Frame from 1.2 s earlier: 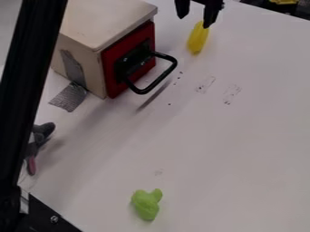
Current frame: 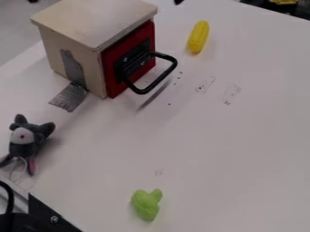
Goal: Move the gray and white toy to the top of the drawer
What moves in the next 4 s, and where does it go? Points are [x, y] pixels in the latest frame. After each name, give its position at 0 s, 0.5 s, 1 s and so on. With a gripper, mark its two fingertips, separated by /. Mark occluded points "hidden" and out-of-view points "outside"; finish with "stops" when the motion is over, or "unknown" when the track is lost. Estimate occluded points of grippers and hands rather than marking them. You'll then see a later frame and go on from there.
gray and white plush toy: [27, 141] [27, 141] [27, 141] [27, 141] [28, 142] [26, 138] [17, 68] [44, 42] [71, 16]
black robot gripper: [154, 0]/[178, 4] [82, 36]/[113, 49] [30, 91]/[58, 106] [6, 127]/[33, 143] [7, 149]/[34, 164] [8, 148]/[28, 159] [2, 82]/[23, 90] [30, 52]/[49, 60] [58, 23]/[76, 29]

